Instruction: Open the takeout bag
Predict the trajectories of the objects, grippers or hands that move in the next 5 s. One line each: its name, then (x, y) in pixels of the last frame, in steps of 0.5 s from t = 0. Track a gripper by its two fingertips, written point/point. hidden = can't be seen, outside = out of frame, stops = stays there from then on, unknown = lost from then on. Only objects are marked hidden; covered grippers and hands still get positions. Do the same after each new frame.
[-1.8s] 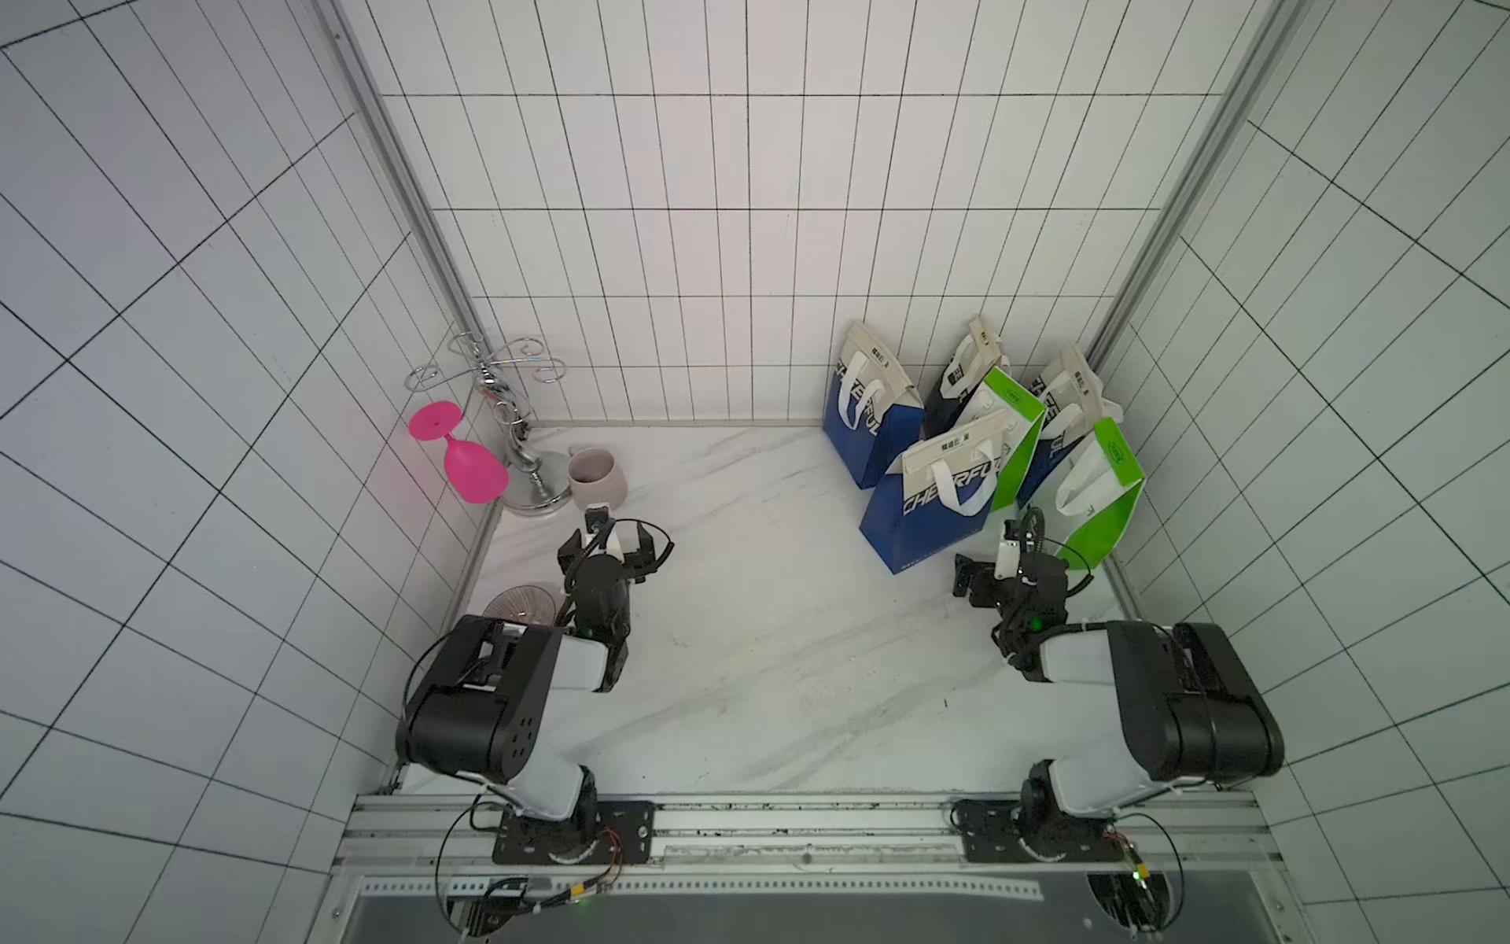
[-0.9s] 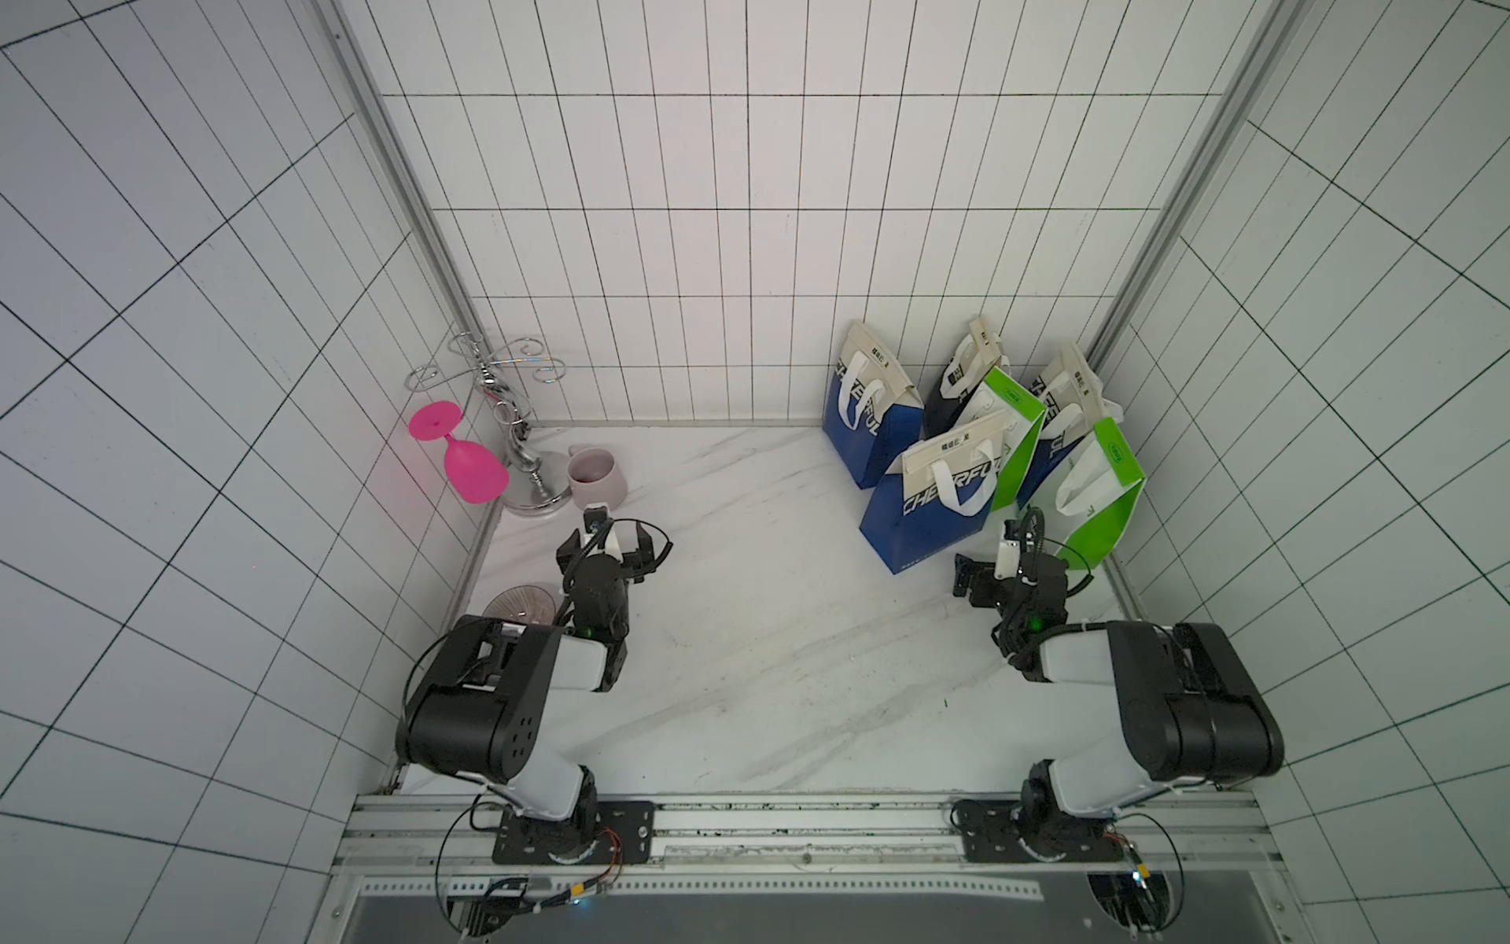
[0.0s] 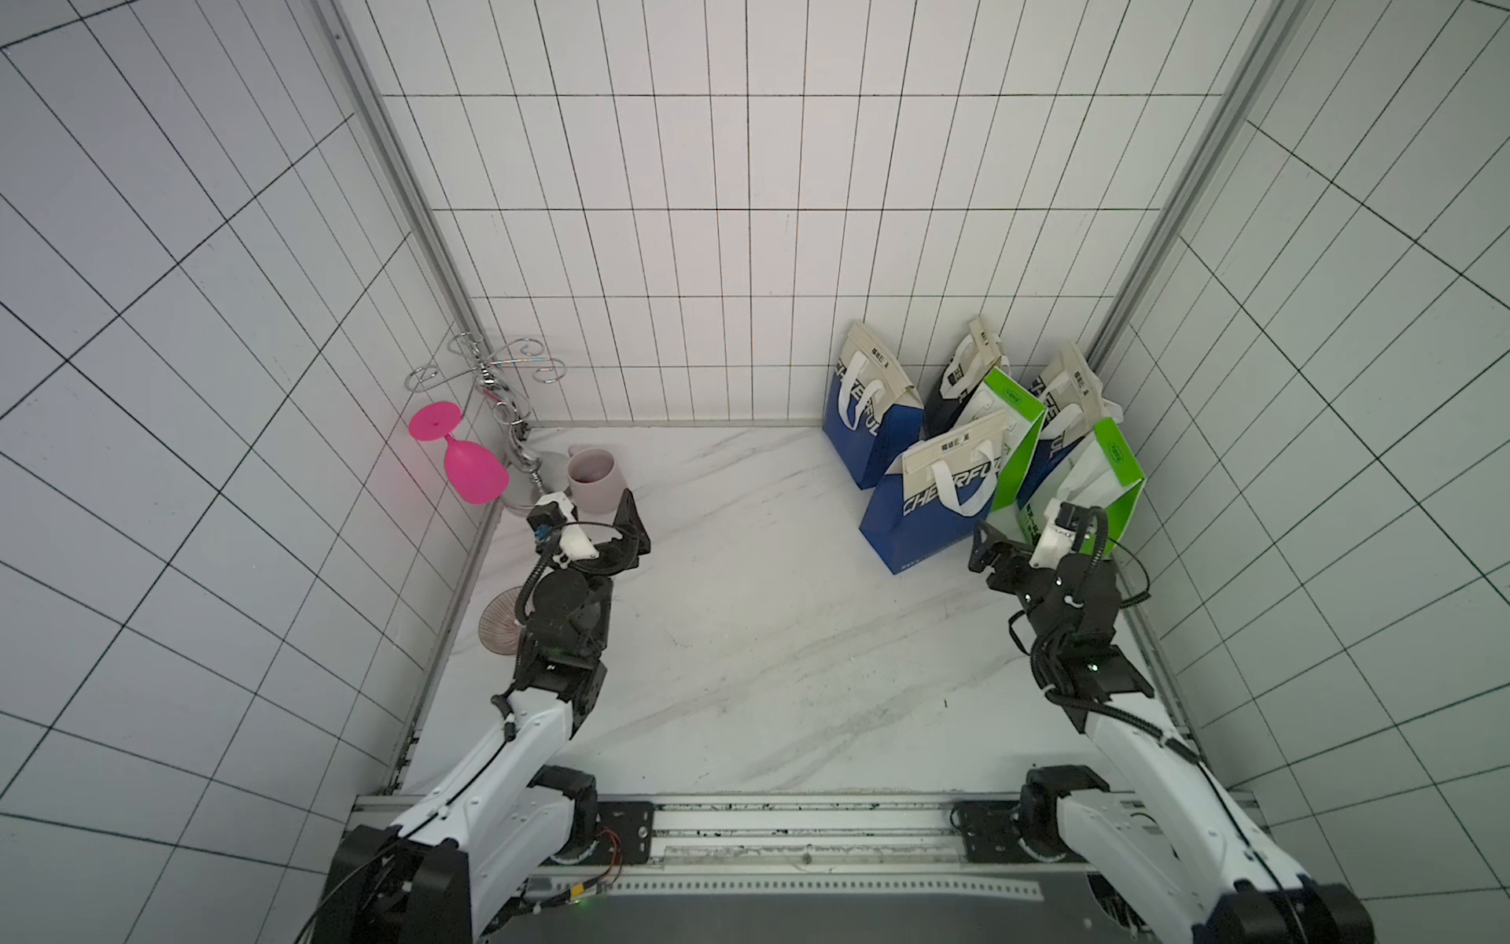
blue and beige takeout bag: (937, 493) (937, 493) (937, 493) (936, 494) (928, 501) (897, 521) (814, 555) (763, 579) (765, 585) stops
robot's left gripper: (578, 505)/(630, 493) (819, 473)/(862, 508) (894, 447)/(930, 487) (909, 459)/(931, 484) (911, 485)/(917, 491) (877, 512)/(878, 513) (772, 562)/(773, 563) (733, 578)/(734, 579) (744, 589)/(746, 590) (757, 593)/(758, 594) (759, 593)/(760, 594)
robot's right gripper: (978, 522)/(1031, 537) (969, 571)/(1005, 588) (965, 601)/(1003, 618) (965, 605)/(1004, 622) (962, 606)/(1001, 622) (950, 606)/(980, 616) (872, 594)/(898, 580) (806, 632)/(820, 592) (771, 598)/(778, 563) (762, 583)/(769, 551) (758, 587)/(761, 559)

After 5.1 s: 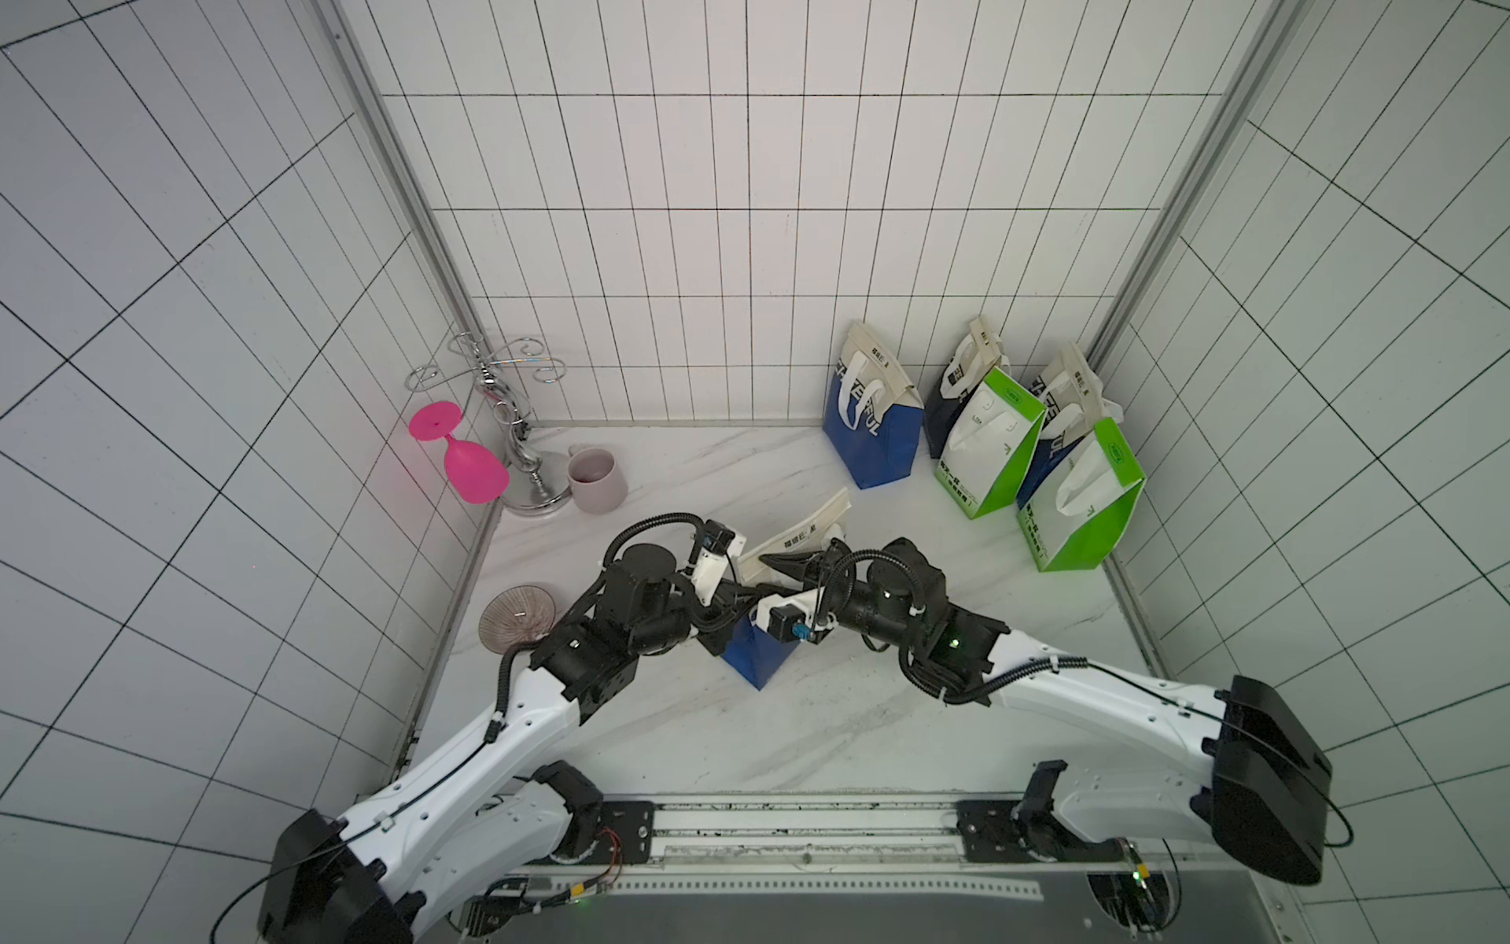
robot's right gripper: (757, 585)/(760, 560) (752, 572)/(755, 556) (752, 564)/(753, 564) (755, 554)/(755, 554) (755, 551)/(755, 550) (772, 519)/(772, 518) (783, 528)/(795, 491) (768, 583)/(771, 546) (754, 585)/(755, 553) (746, 564)/(748, 547) (746, 555)/(746, 555)

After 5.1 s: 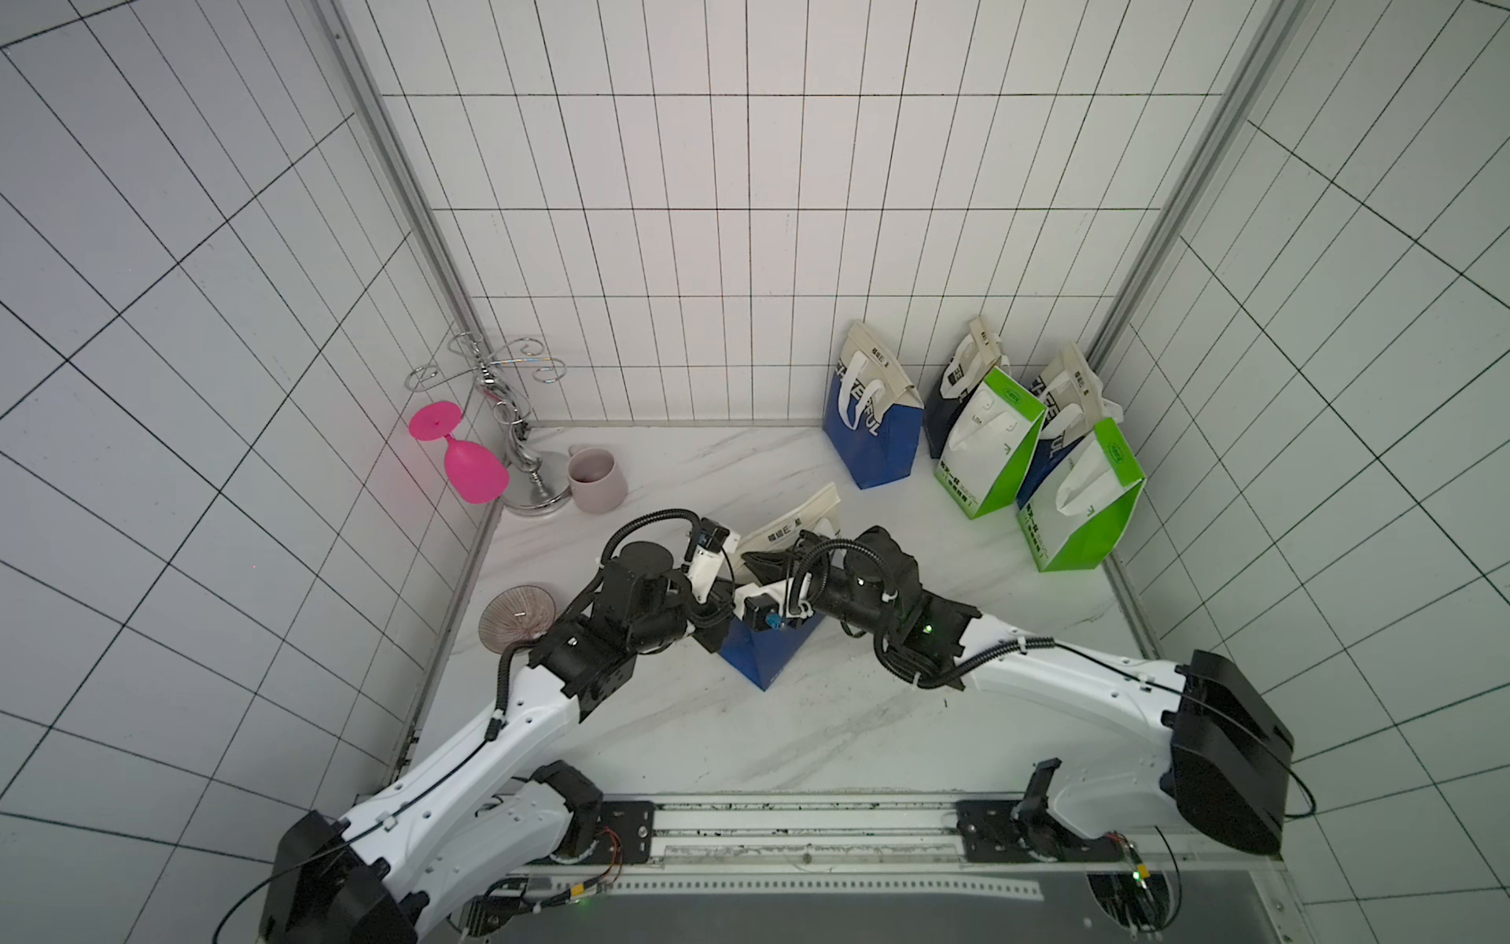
robot's right gripper: (746, 554)/(746, 554) (749, 555)/(749, 555) (752, 545)/(752, 545) (757, 538)/(757, 537) (780, 490)/(780, 489) (785, 559)/(791, 530) (756, 585)/(758, 556) (740, 566)/(742, 548) (737, 555)/(737, 554) stops

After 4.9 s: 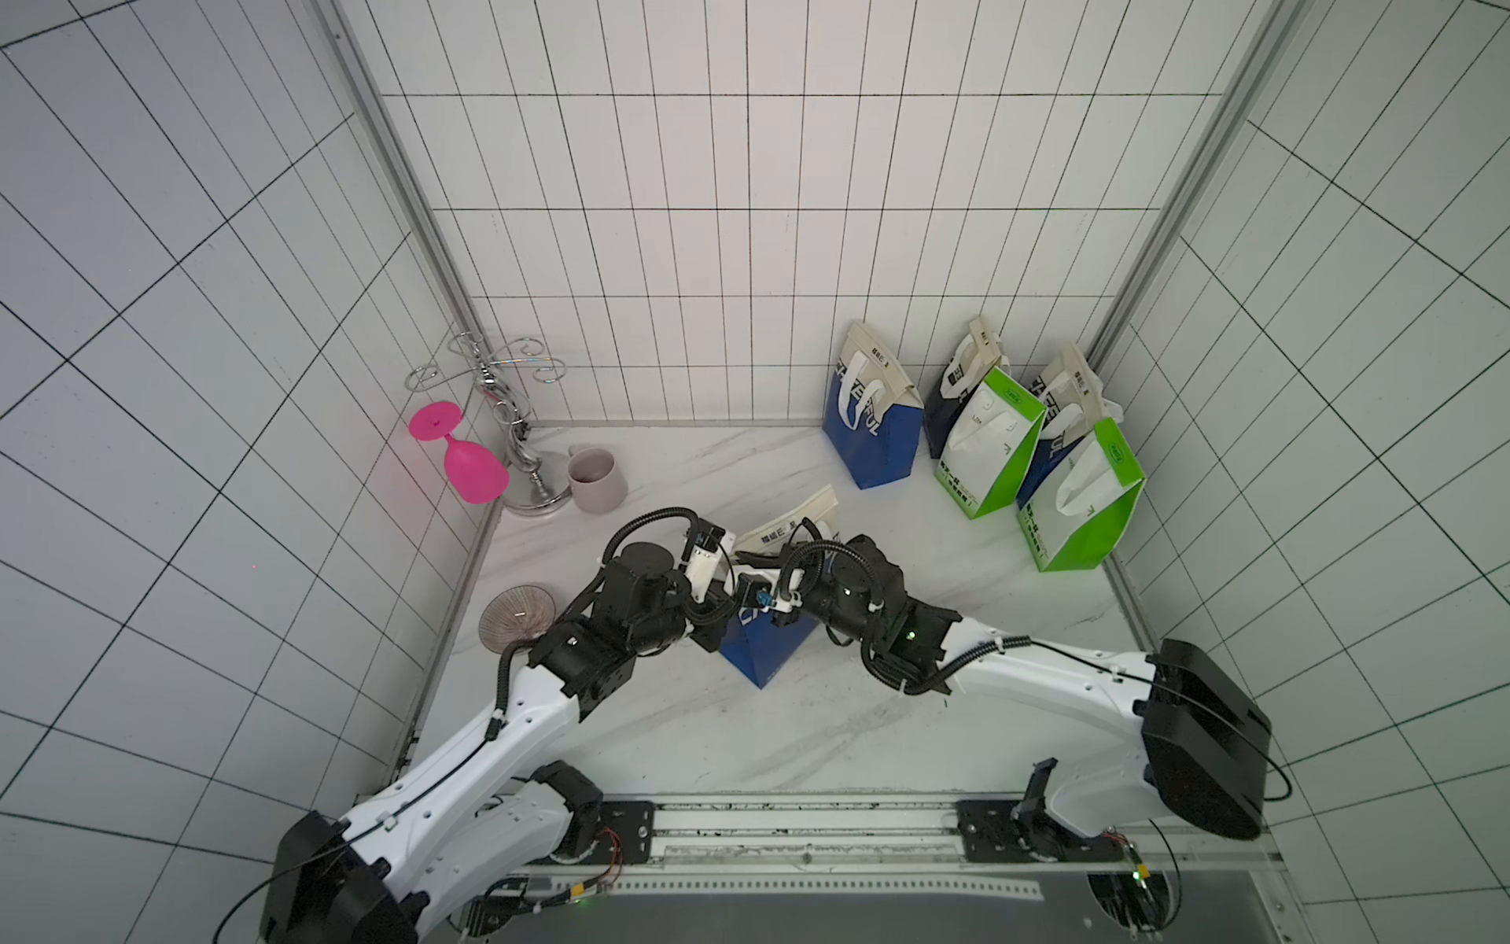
robot's right gripper: (740, 552)/(740, 551) (738, 544)/(738, 544) (742, 545)/(742, 544) (744, 531)/(744, 530) (746, 524)/(746, 523) (750, 520)/(750, 519) (753, 512)/(753, 512) (753, 512)/(753, 512) (753, 509)/(753, 509) (781, 460)/(781, 460) (801, 457)/(815, 433)

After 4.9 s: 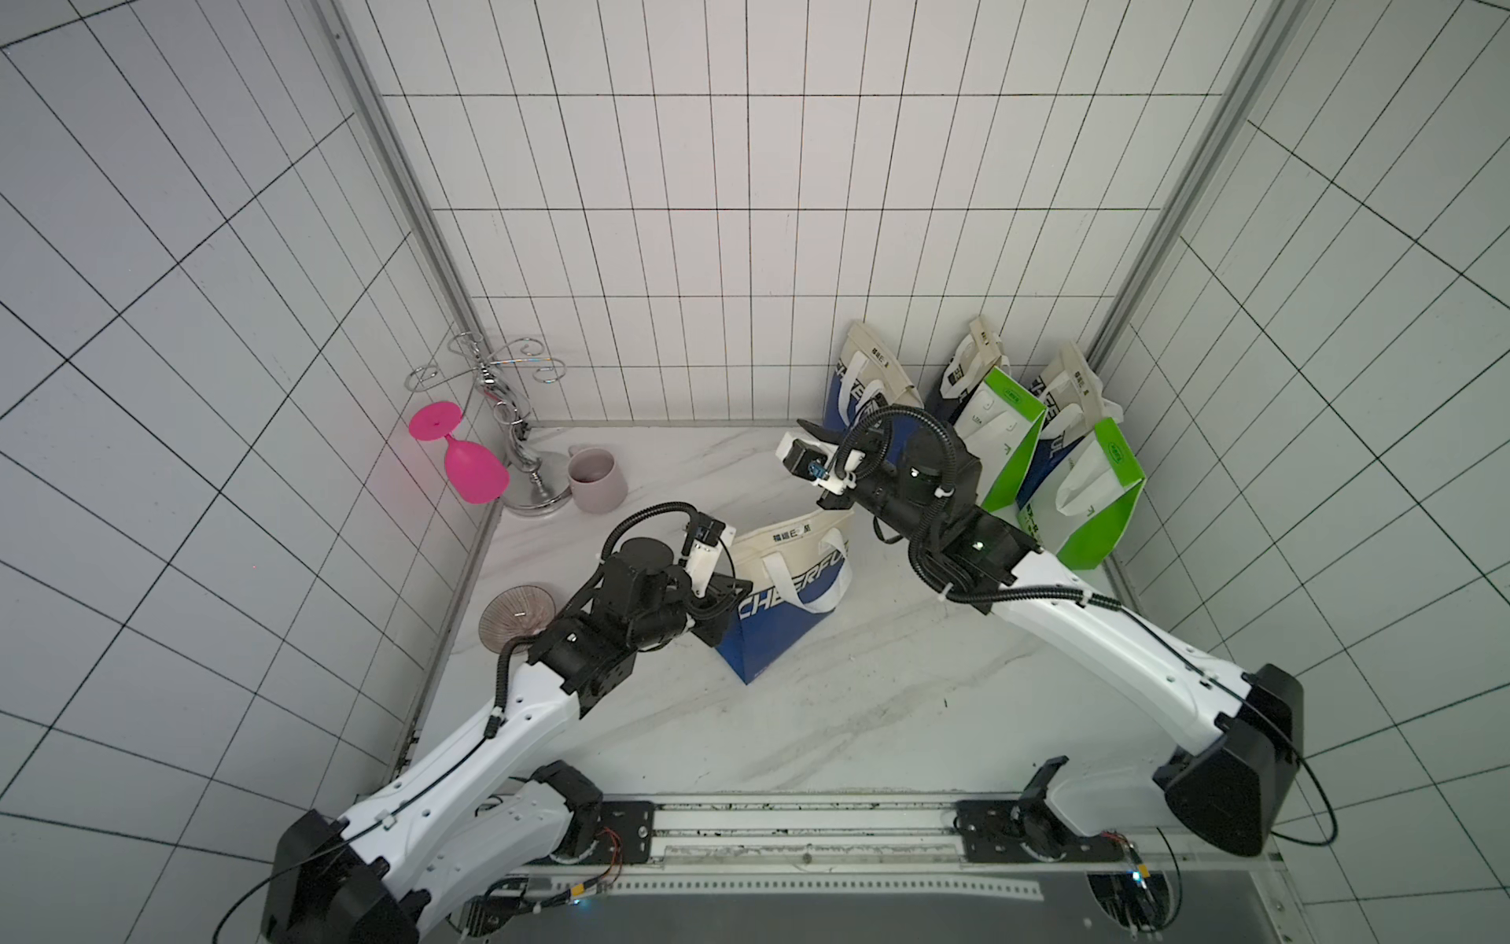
robot's right gripper: (793, 436)/(800, 423) (783, 551)/(795, 511) (749, 574)/(754, 539) (739, 558)/(744, 536) (738, 547)/(738, 547) (740, 537)/(741, 536) (742, 518)/(742, 518) (741, 514)/(741, 513) stops

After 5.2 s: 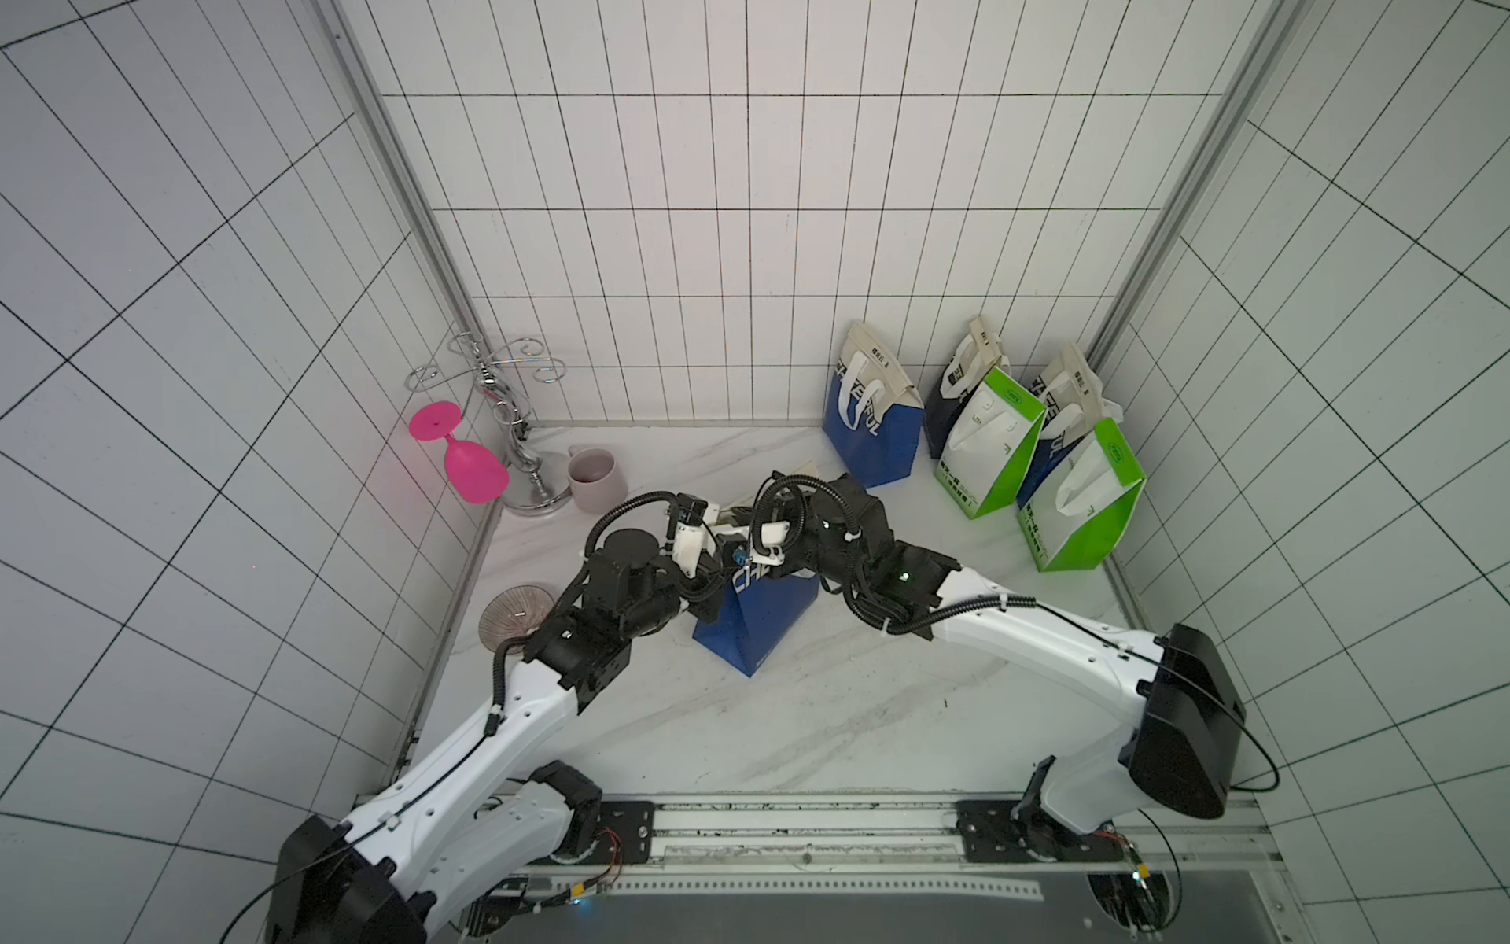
robot's right gripper: (739, 505)/(739, 505) (748, 498)/(748, 498) (756, 489)/(757, 488) (759, 492)/(759, 491) (787, 466)/(797, 446) (769, 560)/(775, 531) (745, 566)/(749, 538) (741, 546)/(746, 524) (743, 536)/(743, 535) (745, 528)/(746, 527) (753, 513)/(753, 513)

